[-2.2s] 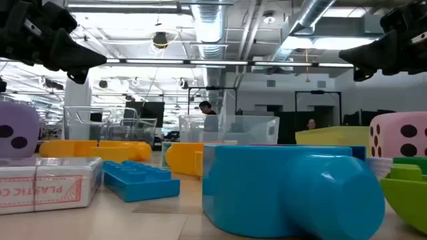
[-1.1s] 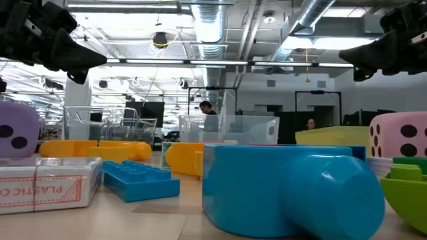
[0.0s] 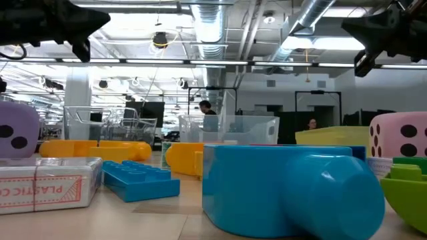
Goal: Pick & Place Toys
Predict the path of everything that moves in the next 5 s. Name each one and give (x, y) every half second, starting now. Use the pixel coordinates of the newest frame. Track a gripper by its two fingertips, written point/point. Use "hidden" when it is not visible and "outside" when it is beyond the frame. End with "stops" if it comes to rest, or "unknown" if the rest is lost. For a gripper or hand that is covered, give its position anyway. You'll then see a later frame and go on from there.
robot's left gripper: (111, 19)/(111, 19) outside outside outside outside outside outside outside outside outside outside
robot's right gripper: (341, 26)/(340, 27) outside/(342, 7) outside outside/(330, 16) (390, 62)/(358, 66) (410, 84)/(367, 83) (415, 79)/(370, 77) (423, 76)/(373, 74) (372, 84)/(376, 81) (374, 77)/(392, 83) outside/(288, 28)

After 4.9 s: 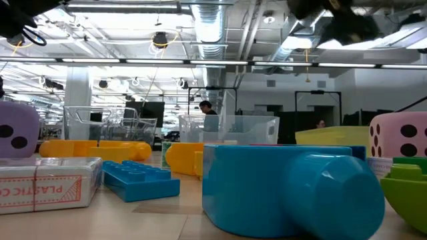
robot's right gripper: (287, 17)/(309, 48) outside outside outside outside outside outside outside outside outside outside

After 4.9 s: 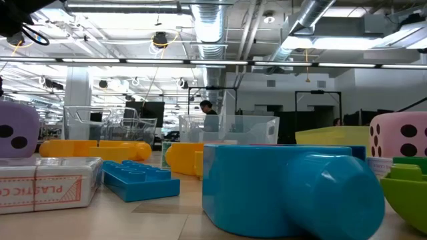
pink plush die: (405, 142) (405, 142) (405, 142) (405, 142) (405, 142) (405, 142) (405, 142) (405, 142) (404, 142) (403, 140) (415, 138)
robot's right gripper: outside outside/(382, 26) outside/(369, 23) (371, 72)/(382, 74) (406, 92)/(397, 86) (407, 100)/(393, 85) (409, 104)/(392, 94) (414, 104)/(388, 100) (412, 123)/(393, 114) (414, 131)/(393, 123) outside/(413, 112)

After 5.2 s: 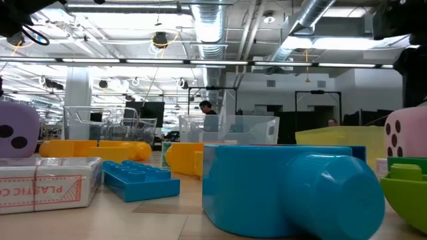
pink plush die: (418, 138) (418, 138) (420, 137) (419, 137) (417, 138) (417, 133) (376, 77) (314, 4) hidden hidden hidden
robot's right gripper: outside/(406, 109) outside/(403, 112) outside/(416, 118) outside/(406, 122) outside/(405, 132) outside/(409, 132) (388, 43)/(376, 69) outside outside outside outside

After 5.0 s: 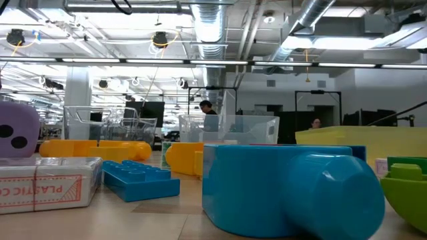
pink plush die: hidden hidden hidden (195, 5) (167, 30) (148, 64) (135, 94) (128, 108) (120, 120) (125, 122) (125, 132)
robot's left gripper: outside outside outside outside (155, 26)/(170, 22) (147, 67)/(165, 65) (131, 95)/(151, 95) (118, 109)/(140, 110) (112, 122)/(134, 122) (118, 120)/(141, 119) (118, 118)/(140, 119)

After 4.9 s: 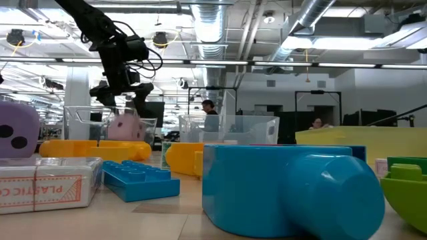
pink plush die: (126, 131) (123, 133) (119, 136) stops
purple plush die: (8, 133) (8, 133) (8, 133) (8, 133) (8, 133) (8, 133) (11, 133) (13, 133) (17, 133) (35, 119) (103, 69)
robot's left gripper: (118, 119)/(140, 119) (123, 100)/(144, 97) (152, 46)/(151, 22) (167, 1)/outside (77, 67)/(56, 48) (28, 65)/outside (21, 86)/outside (31, 113)/outside (34, 124)/outside (33, 117)/outside (119, 58)/(112, 69)

